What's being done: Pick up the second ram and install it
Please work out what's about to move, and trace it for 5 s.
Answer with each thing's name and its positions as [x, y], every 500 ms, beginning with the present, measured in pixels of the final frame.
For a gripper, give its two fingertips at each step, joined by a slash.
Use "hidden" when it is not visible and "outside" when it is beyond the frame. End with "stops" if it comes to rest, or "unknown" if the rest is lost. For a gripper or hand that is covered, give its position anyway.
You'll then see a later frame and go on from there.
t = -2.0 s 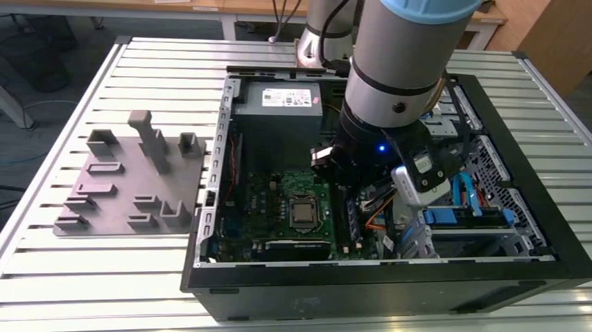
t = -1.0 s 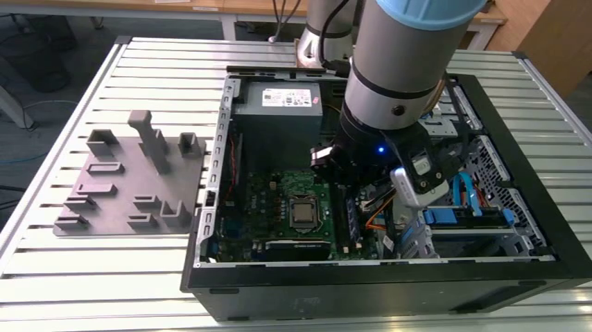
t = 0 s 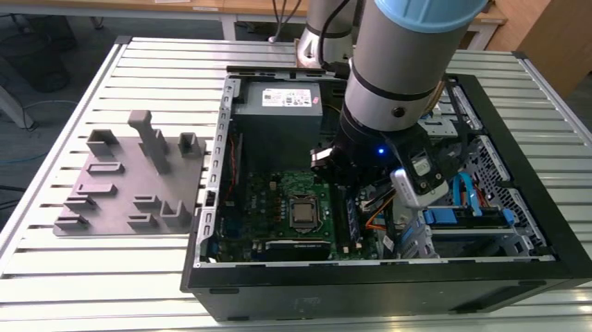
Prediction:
gripper: [350, 196]/[348, 196] [350, 197]/[347, 197] [350, 199]/[347, 199] [349, 200]/[347, 200] [349, 201]/[347, 201] [349, 203]/[347, 203] [348, 204]/[346, 204] [347, 203]/[344, 203] [346, 205]/[343, 205] stops

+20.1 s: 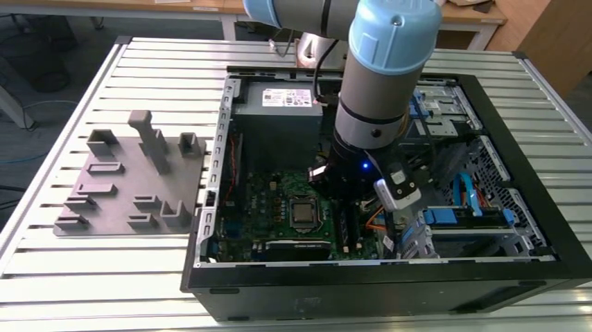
gripper: [344, 209]/[341, 209] [346, 209]/[339, 209] [348, 204]/[341, 204] [349, 197]/[344, 197] [348, 193]/[348, 193] [348, 193]/[348, 193] [348, 193]/[348, 193] [348, 193]/[348, 193] [347, 193]/[347, 193] [346, 191]/[345, 191] [343, 186]/[343, 186]

